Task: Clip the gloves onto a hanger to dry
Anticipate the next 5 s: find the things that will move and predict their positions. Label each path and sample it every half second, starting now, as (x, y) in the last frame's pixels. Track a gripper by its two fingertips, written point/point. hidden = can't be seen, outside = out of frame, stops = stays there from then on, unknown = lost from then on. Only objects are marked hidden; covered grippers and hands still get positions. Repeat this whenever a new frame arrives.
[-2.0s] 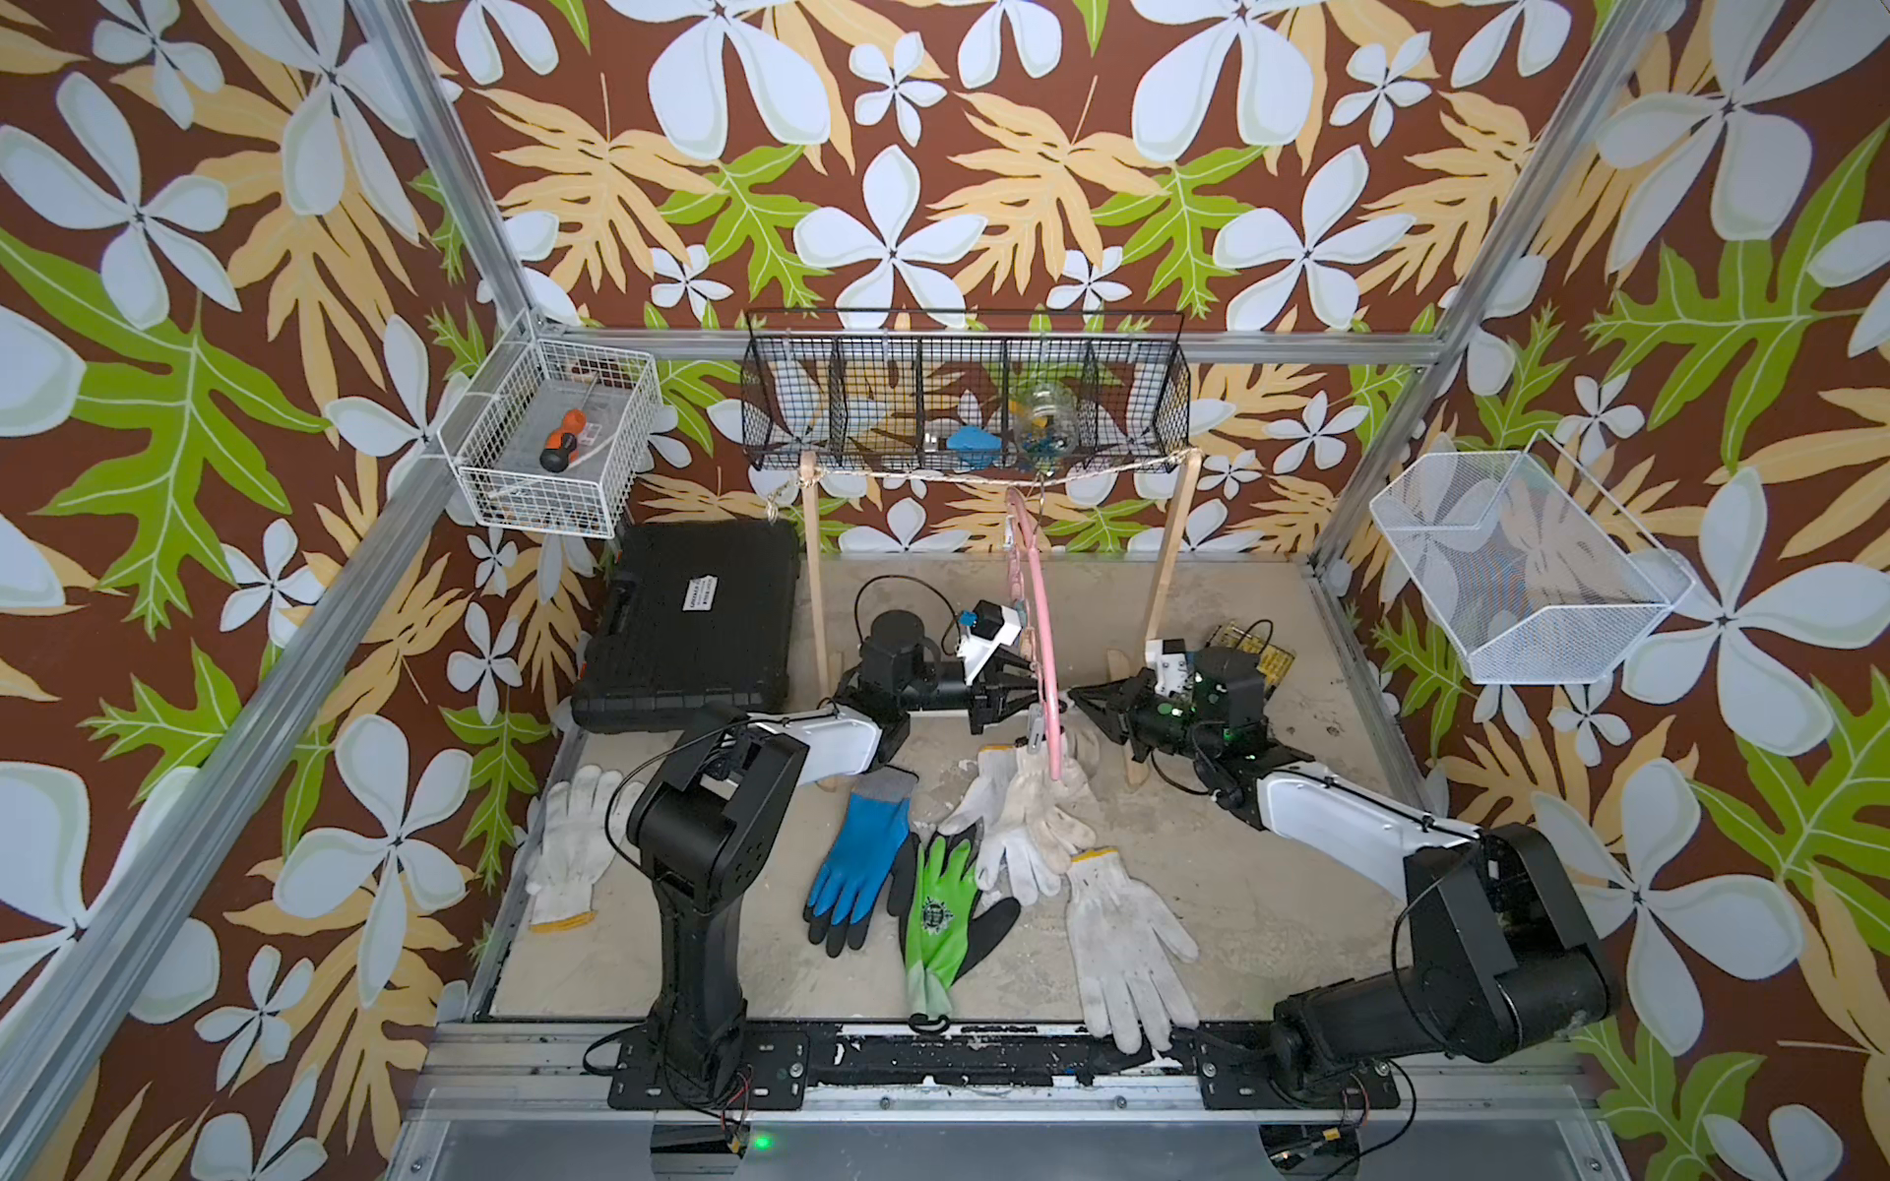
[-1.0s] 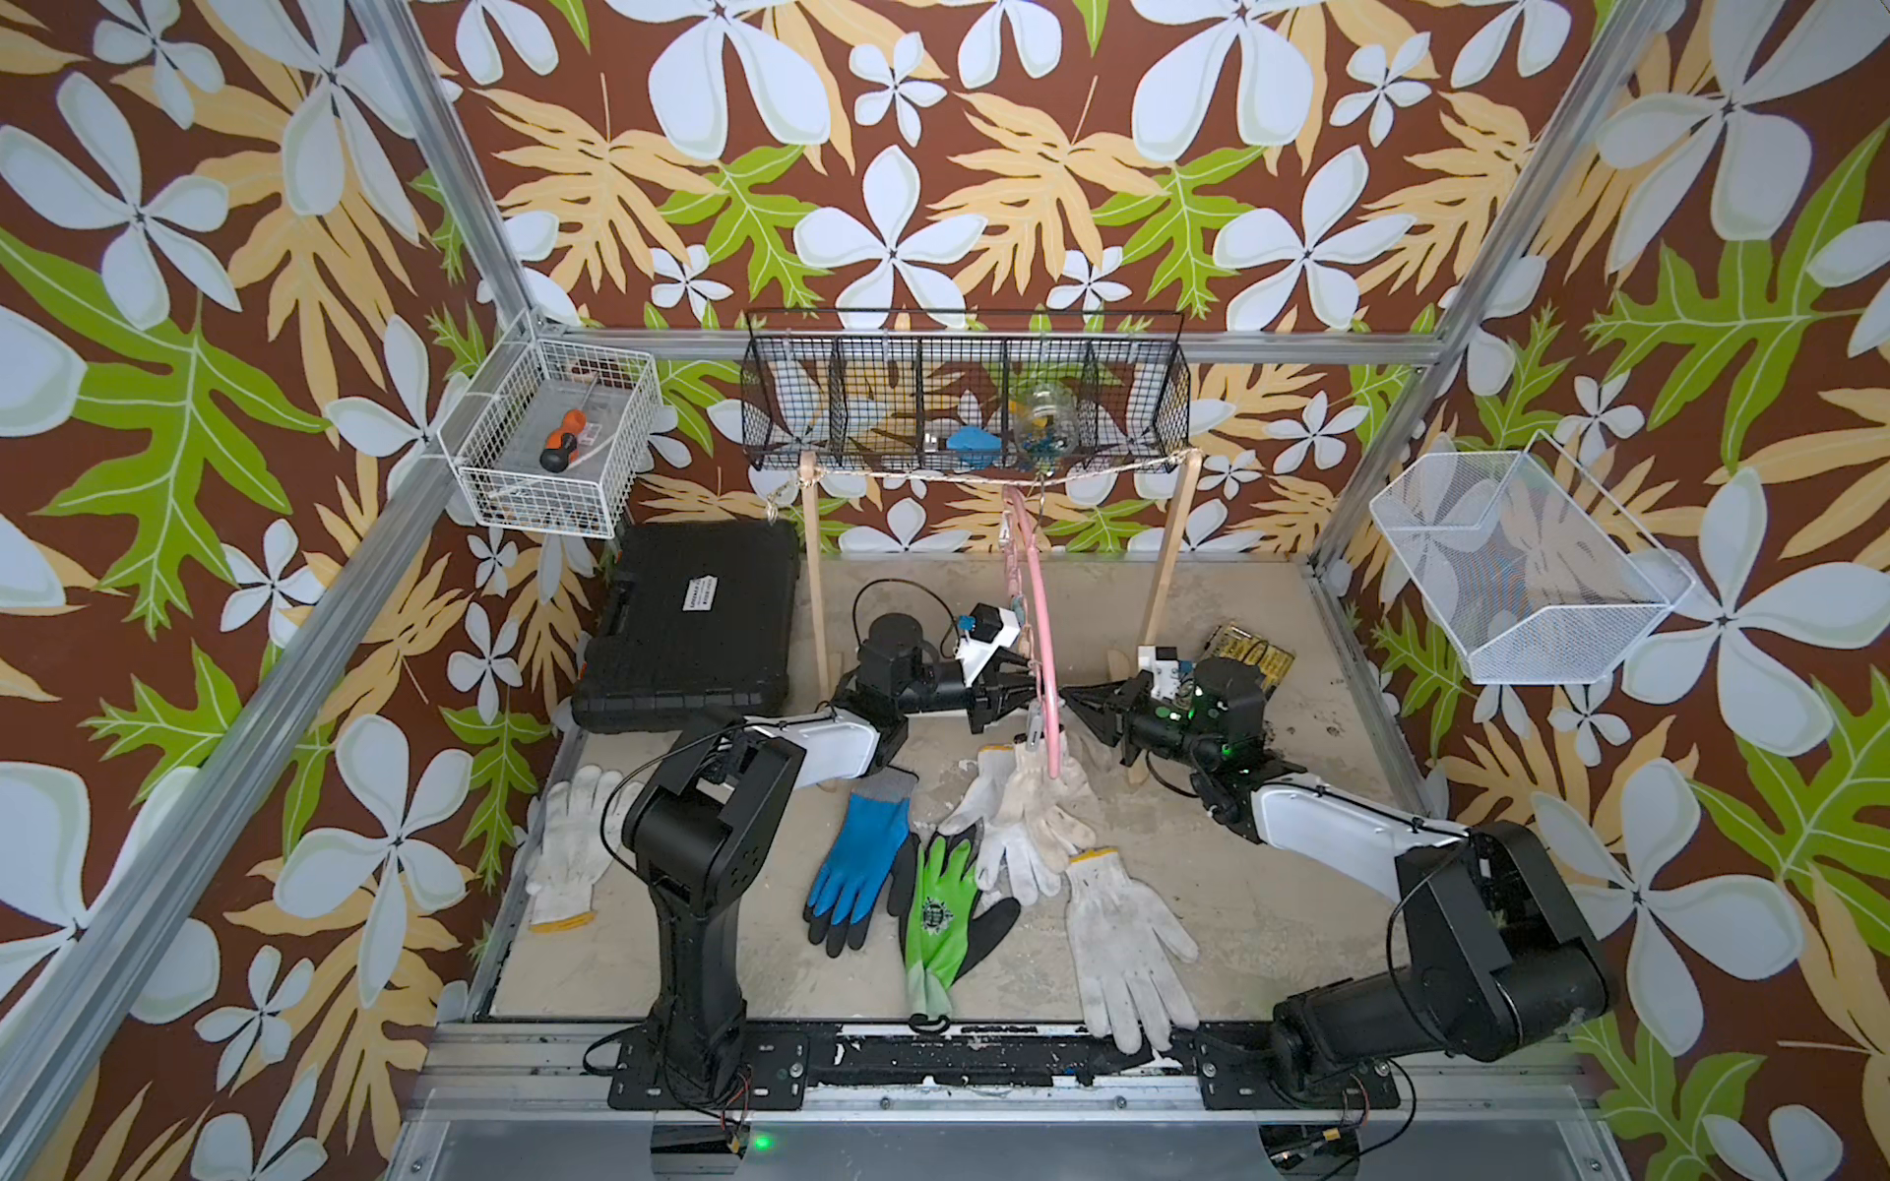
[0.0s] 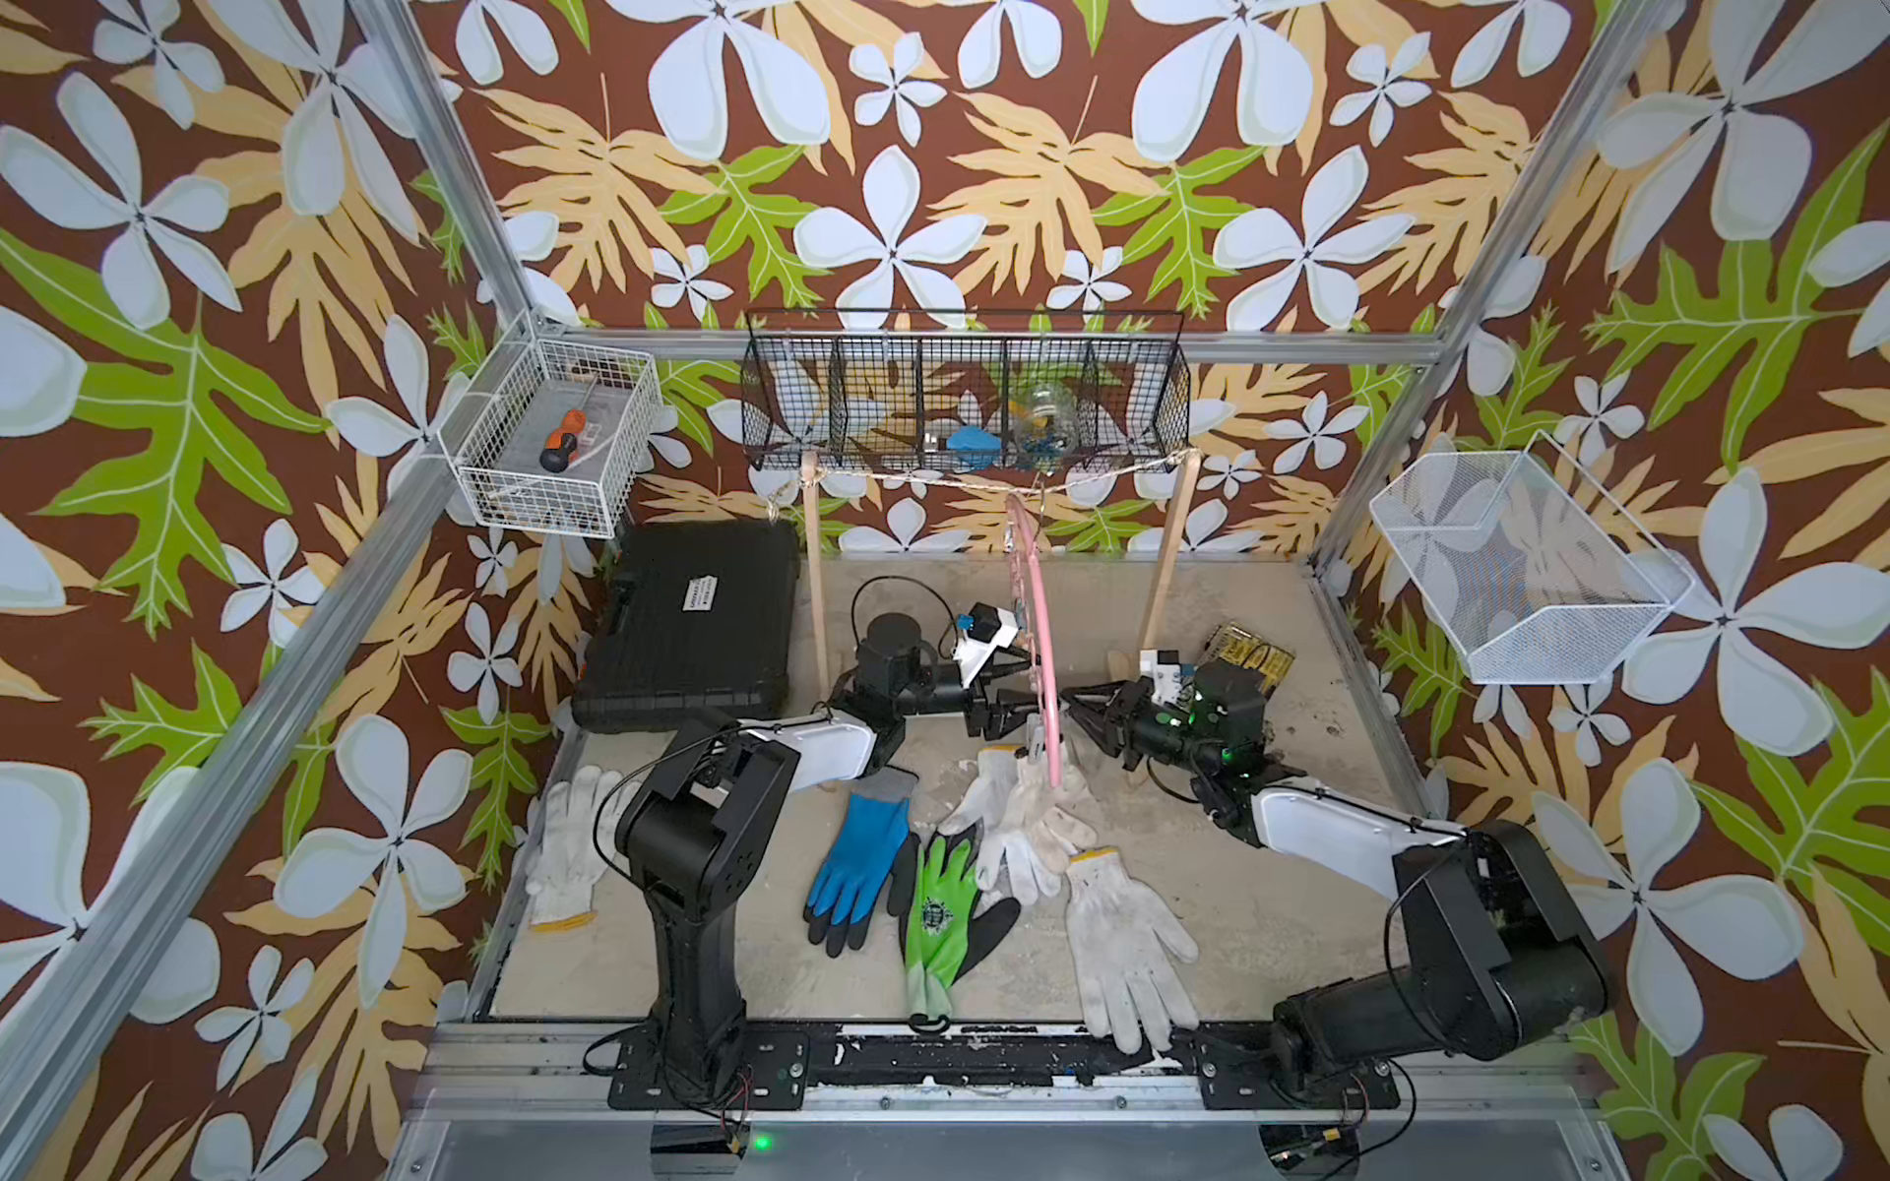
off-white glove with yellow cuff: (1125, 945) (1125, 945) (1125, 945) (1125, 945) (1125, 945) (1125, 935) (1137, 893) (1168, 791) (1153, 711) (1120, 705) (1112, 712)
robot's left gripper: (1040, 661)/(1053, 702) (1020, 668)/(1041, 717) (990, 674)/(1017, 721) (951, 680)/(991, 717) (952, 721)/(988, 746) (959, 733)/(992, 757) (960, 771)/(990, 793) (970, 741)/(1001, 767) (973, 668)/(1003, 694) (992, 639)/(1018, 667) (1005, 630)/(1026, 655)
robot's right gripper: (1064, 693)/(1065, 705) (1070, 696)/(1079, 720) (1119, 714)/(1149, 740) (1124, 813)/(1160, 829) (1103, 860)/(1132, 865) (1107, 863)/(1116, 864) (1128, 822)/(1130, 822) (1190, 739)/(1192, 739) (1153, 652)/(1155, 652) (1113, 655)/(1114, 654) (1097, 658)/(1099, 657)

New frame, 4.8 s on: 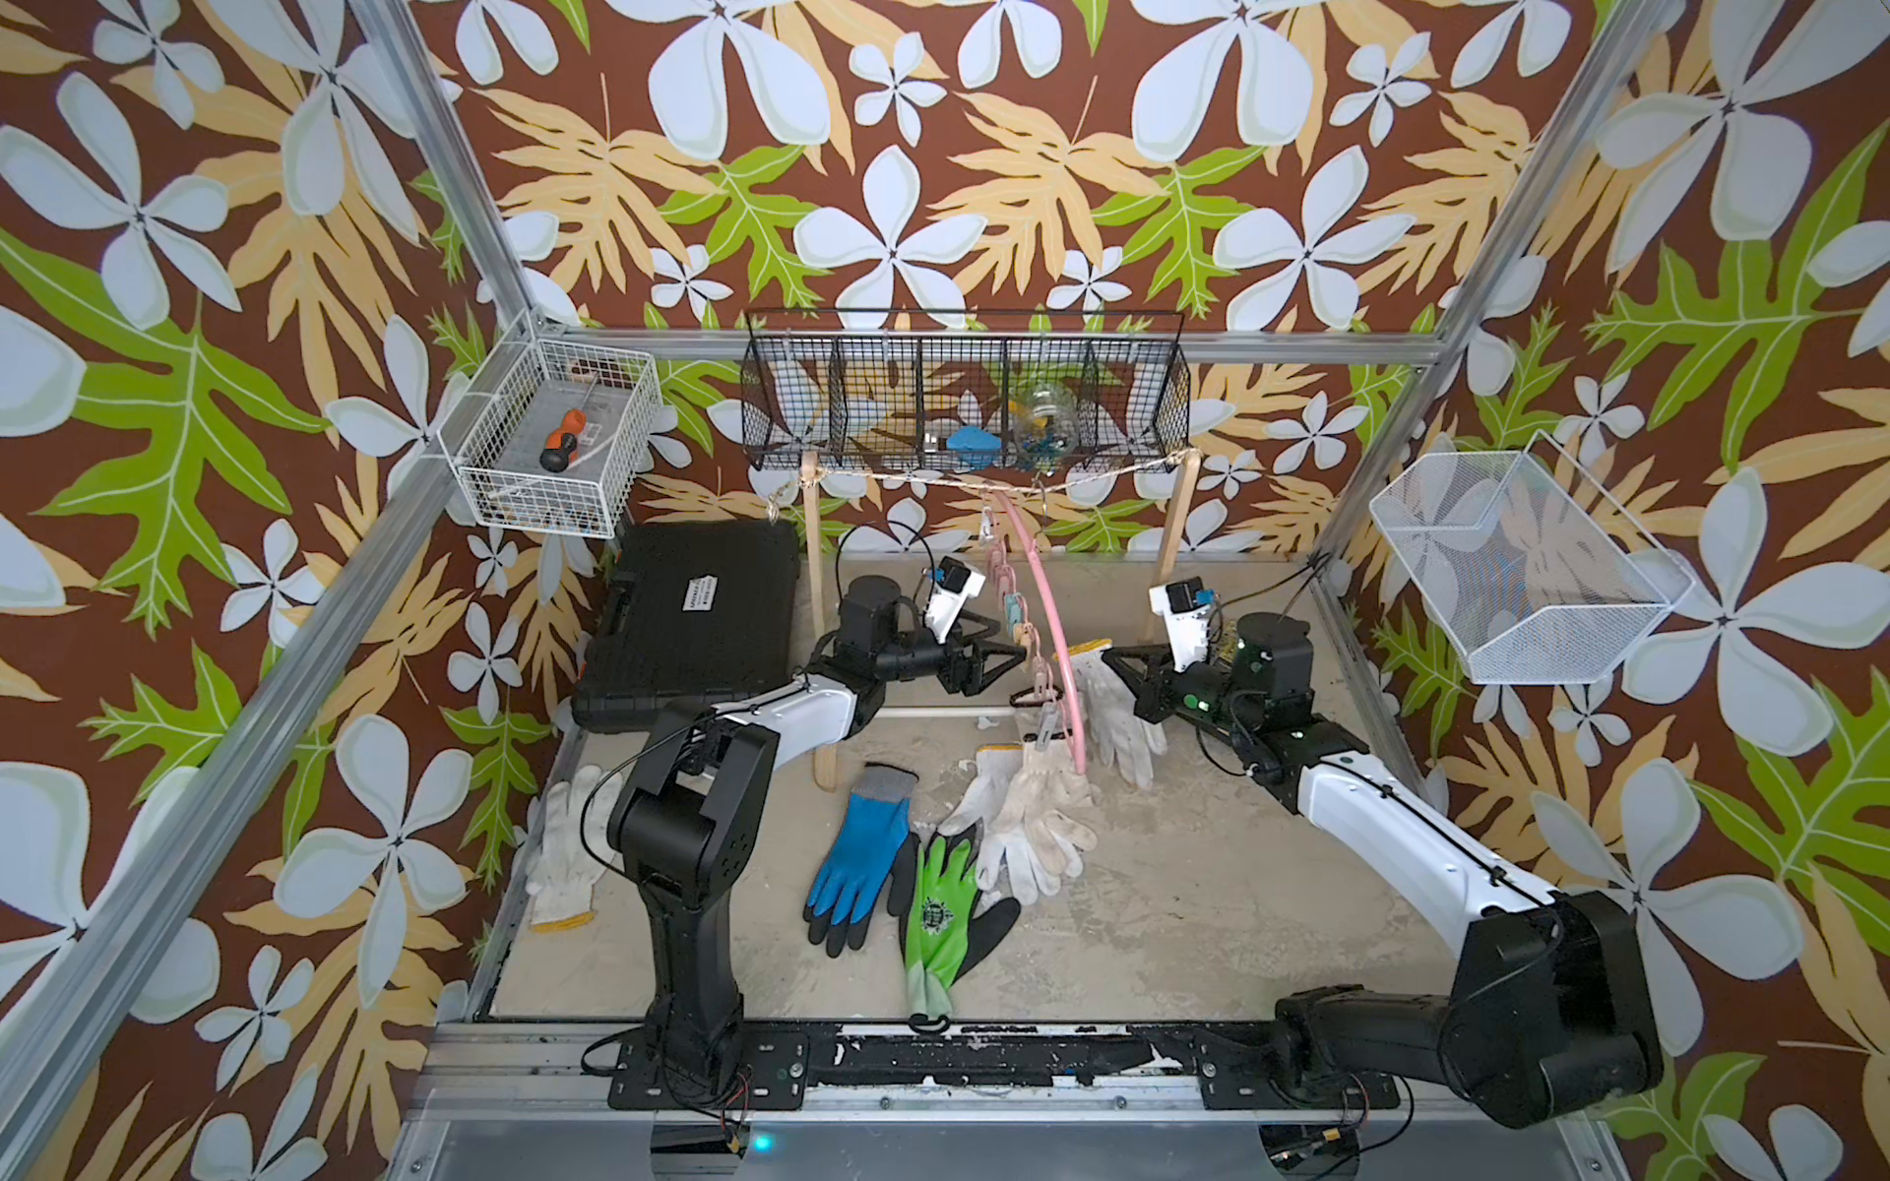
off-white glove with yellow cuff: (1113, 712) (1110, 712) (1107, 715) (1107, 715) (1106, 716) (1097, 712) (1082, 709) (1081, 703) (1067, 708) stops
robot's right gripper: (1104, 655)/(1106, 655) (1096, 660)/(1097, 660) (1094, 663)/(1096, 663) (1094, 663)/(1095, 662) (1092, 665)/(1093, 664) (1085, 662)/(1086, 661) (1077, 657)/(1078, 656) (1073, 649)/(1074, 648) (1059, 660)/(1060, 659) stops

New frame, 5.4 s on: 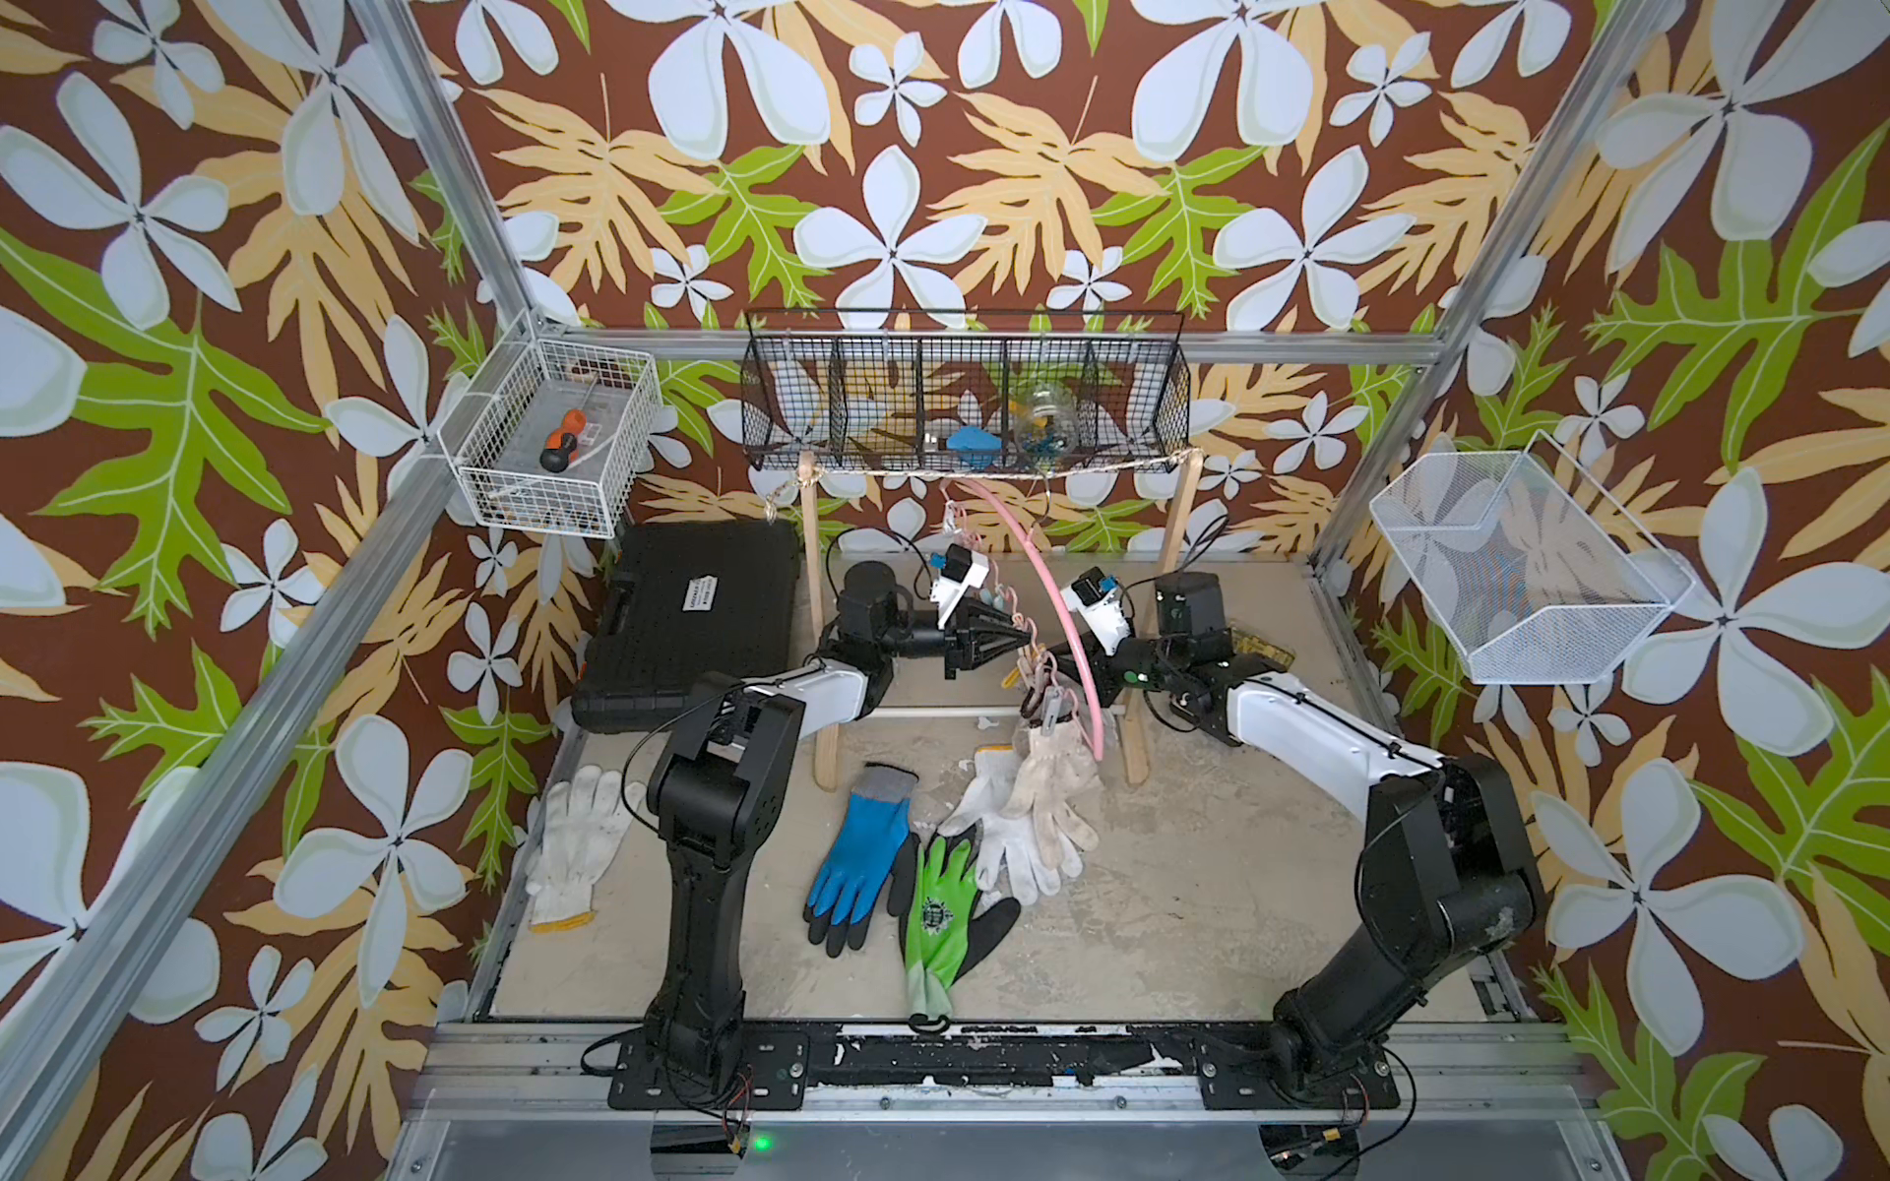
off-white glove with yellow cuff: (1060, 706) (1054, 712) (1051, 712) (1048, 709) (1049, 712) (1050, 715) (1056, 720) (1068, 730) (1089, 736) (1079, 743) (1067, 735)
robot's left gripper: (1026, 627)/(1027, 637) (1025, 630)/(1027, 639) (1025, 630)/(1027, 640) (1024, 629)/(1026, 638) (1023, 631)/(1025, 640) (1020, 622)/(1026, 648) (1009, 620)/(1021, 656) (993, 630)/(1011, 668) (978, 635)/(1002, 672) stops
robot's right gripper: (1043, 658)/(1044, 657) (1040, 653)/(1041, 652) (1037, 654)/(1038, 653) (1032, 659)/(1032, 658) (1034, 659)/(1035, 658) (1033, 661)/(1034, 660) (1037, 673)/(1045, 663) (1055, 680)/(1077, 658) (1076, 696)/(1102, 674) (1060, 688)/(1099, 649) (1085, 705)/(1131, 680)

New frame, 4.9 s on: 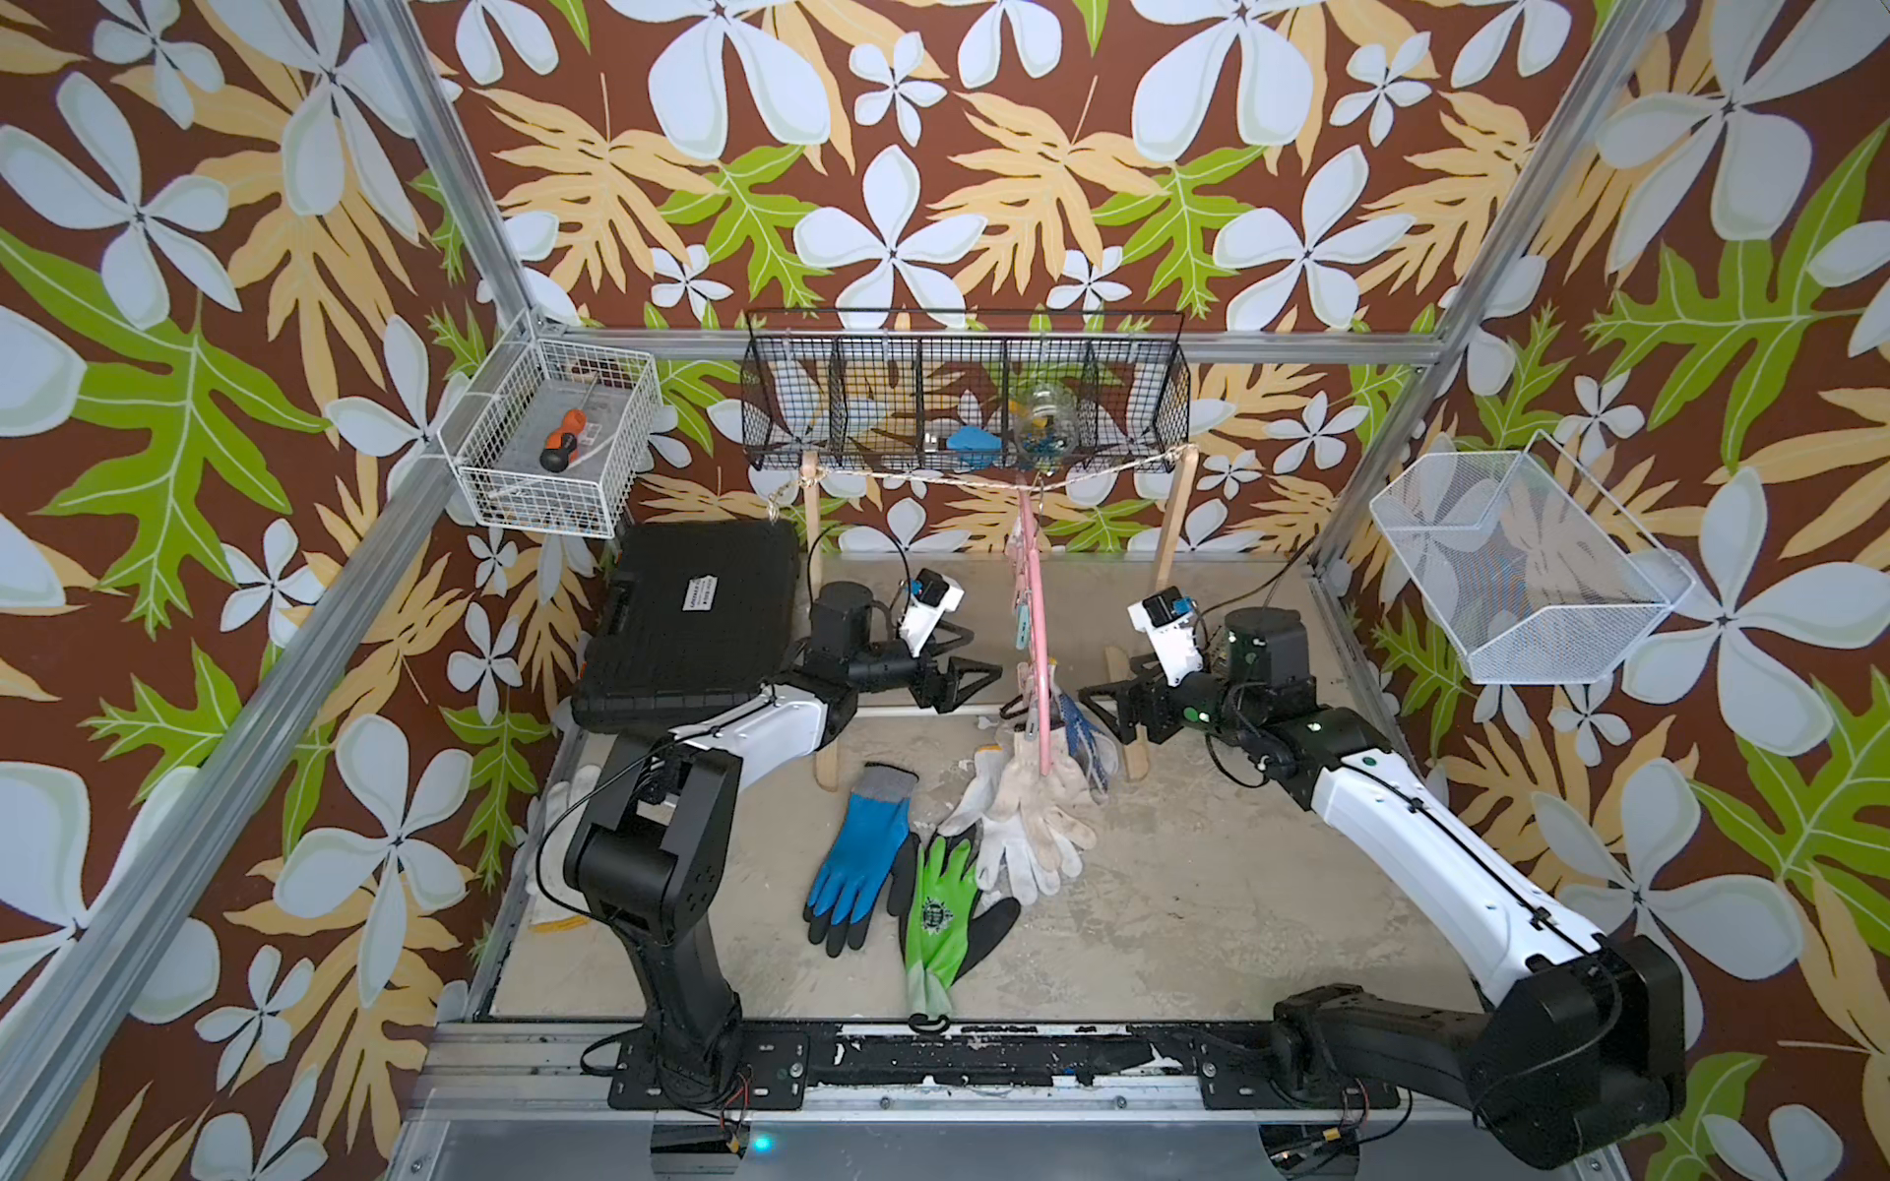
stained white work glove: (1031, 794) (1033, 796) (1036, 797) (1036, 797) (1038, 799) (1057, 796) (1070, 790) stops
bright white glove with yellow cuff: (1004, 827) (1004, 827) (1004, 827) (1004, 827) (1006, 834) (1037, 876) (1067, 899) (1075, 905) (1075, 906) (1090, 898) (1115, 869)
robot's left gripper: (972, 637)/(999, 672) (946, 662)/(980, 690) (928, 686)/(966, 705) stops
robot's right gripper: (1080, 695)/(1128, 666) (1061, 843)/(1094, 825) (1013, 884)/(1042, 867) (1008, 884)/(1039, 870) (1026, 882)/(1038, 877) (1068, 927)/(1069, 927) (1119, 941)/(1121, 940) (1107, 899)/(1138, 890) (1082, 909)/(1122, 895) (1097, 903)/(1100, 902) (1142, 868)/(1145, 868)

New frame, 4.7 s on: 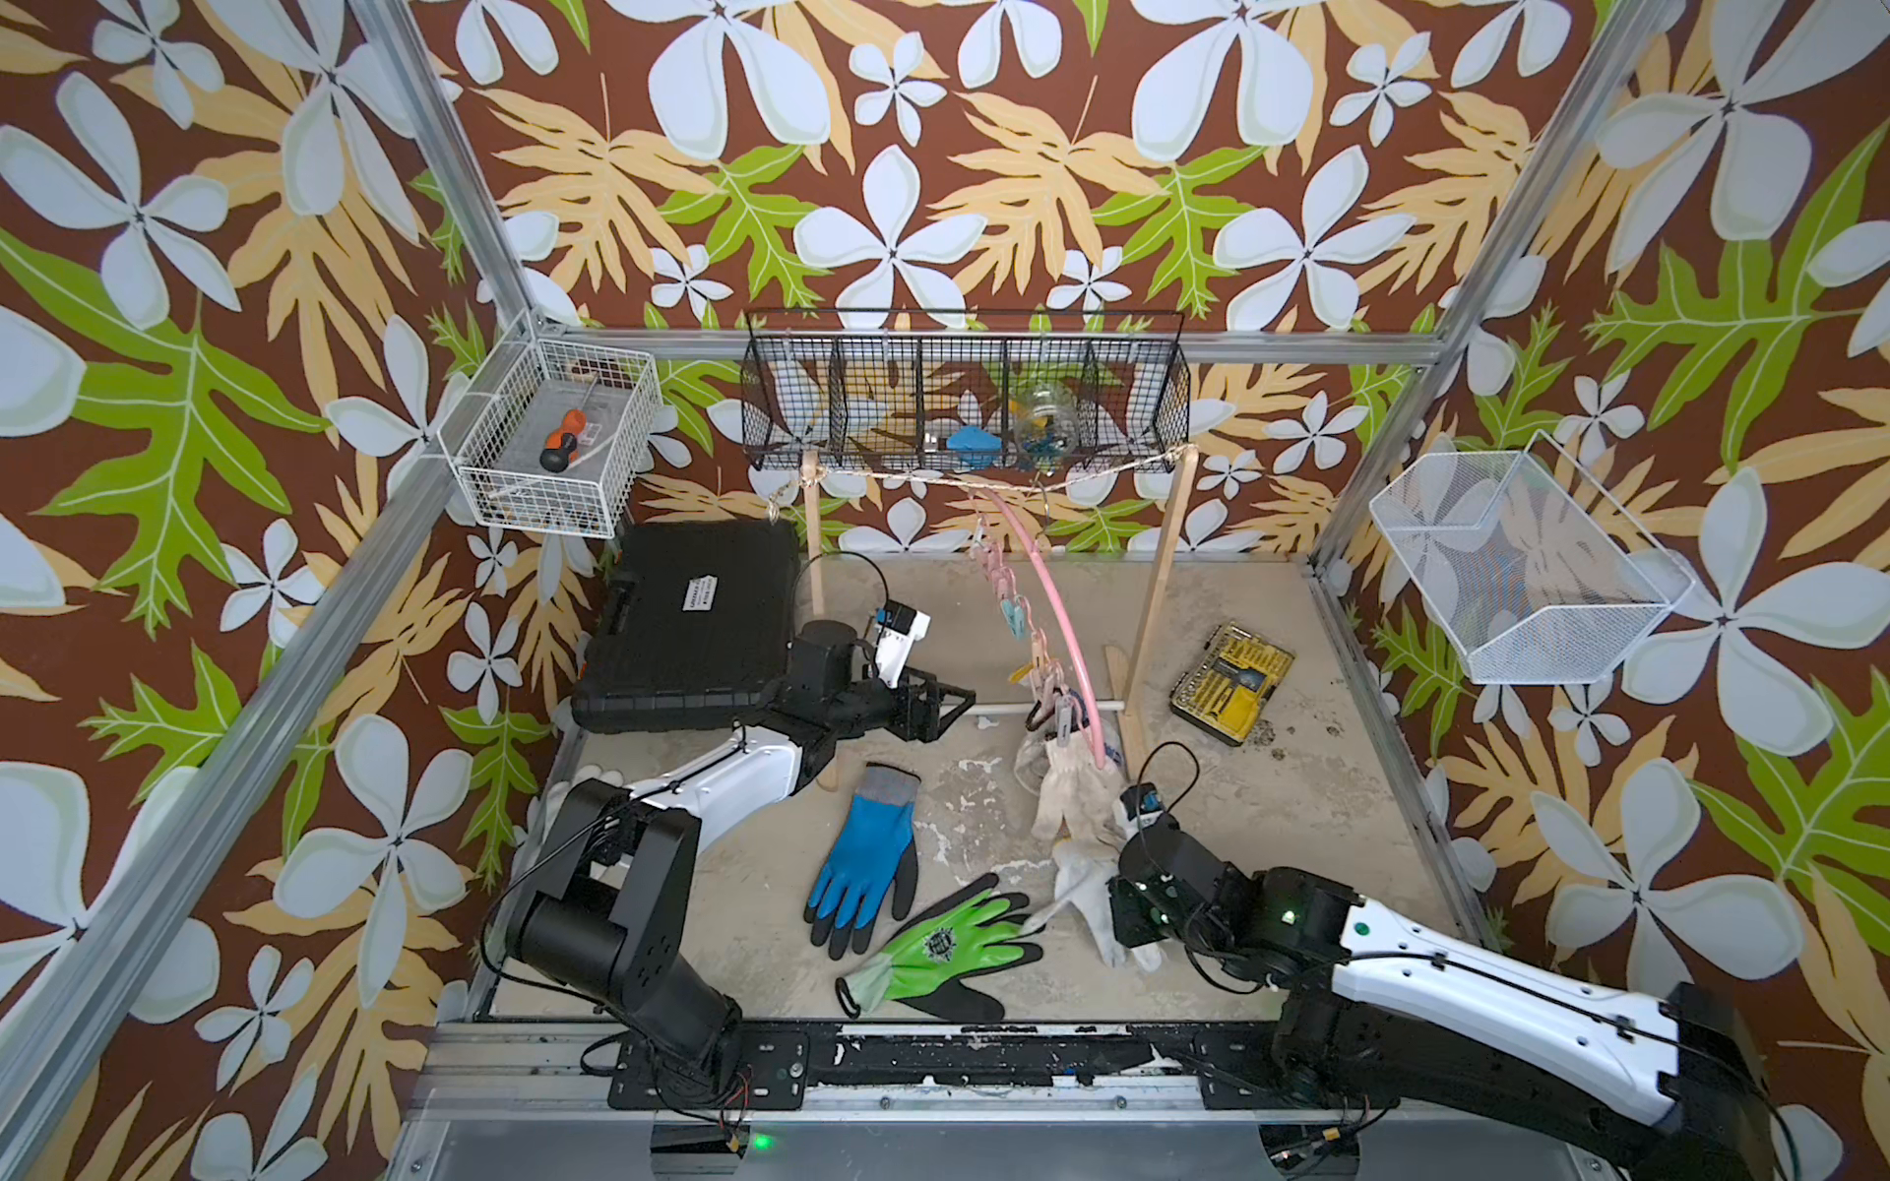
bright white glove with yellow cuff: (1096, 895) (1125, 856) (1146, 865) (1139, 881) (1132, 897) (1125, 912) (1144, 887) (1173, 799) (1141, 729) (1122, 729) (1119, 729)
robot's left gripper: (937, 682)/(973, 699) (939, 684)/(975, 701) (939, 684)/(975, 700) (941, 679)/(977, 696) (944, 678)/(979, 695) (950, 676)/(983, 693) (955, 682)/(985, 698) (964, 663)/(991, 680) (976, 617)/(1004, 634) (994, 601)/(1019, 617) (1003, 601)/(1028, 618)
robot's right gripper: (1111, 888)/(1114, 887) (1143, 829)/(1146, 829) (1167, 841)/(1170, 841) (1126, 919)/(1160, 922) (1168, 857)/(1212, 872) (1163, 876)/(1197, 892) (1176, 864)/(1178, 865) (1205, 739)/(1207, 740) (1147, 681)/(1149, 681) (1116, 684)/(1117, 683) (1115, 681)/(1116, 681)

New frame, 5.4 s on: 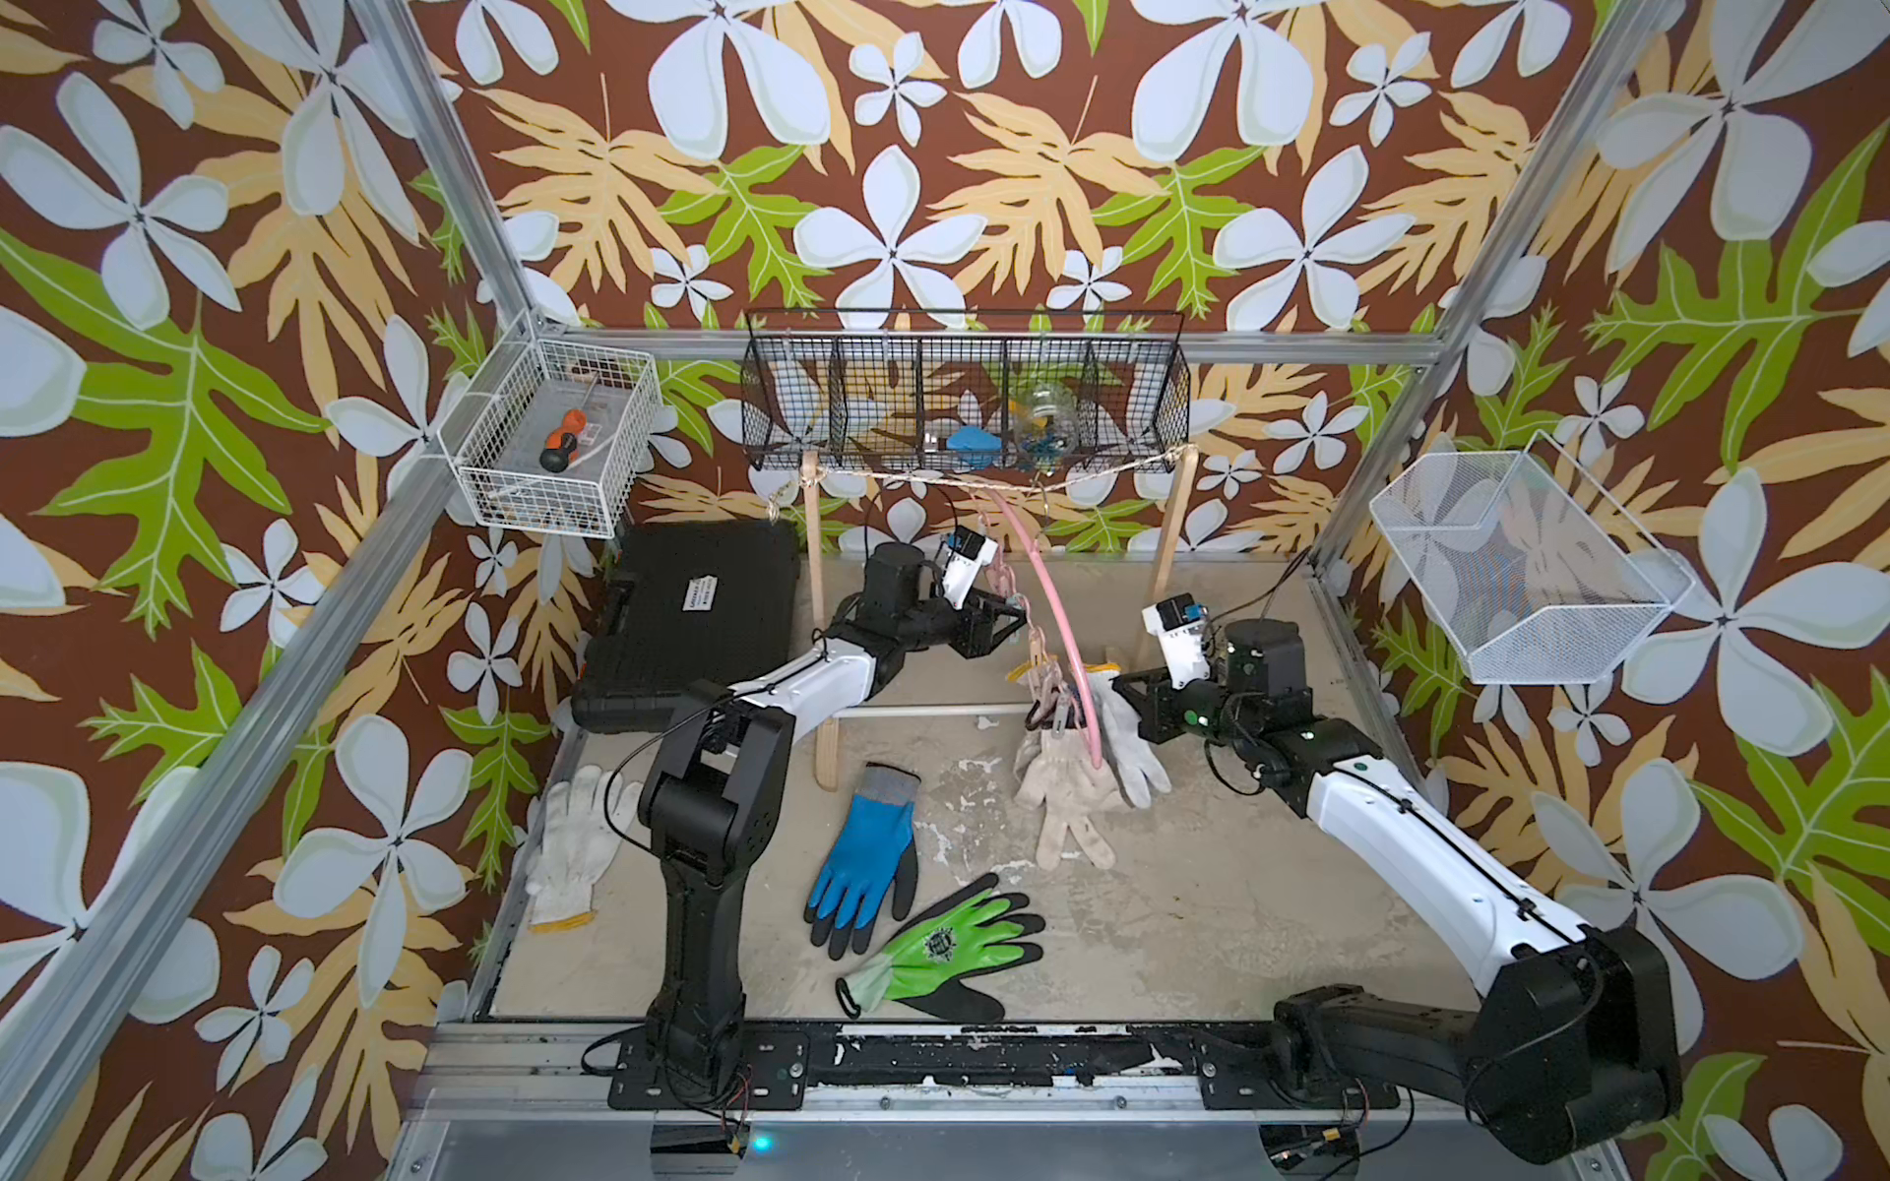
bright white glove with yellow cuff: (1119, 729) (1119, 729) (1118, 729) (1116, 728) (1112, 704) (1073, 689) (1042, 688) (1028, 692) stops
robot's right gripper: (1115, 683)/(1116, 683) (1115, 685)/(1116, 684) (1114, 684)/(1116, 684) (1112, 683)/(1113, 682) (1108, 663)/(1110, 662) (1094, 643)/(1096, 642) (1068, 649)/(1069, 648) (1053, 656)/(1054, 655) (1042, 659)/(1042, 658) stops

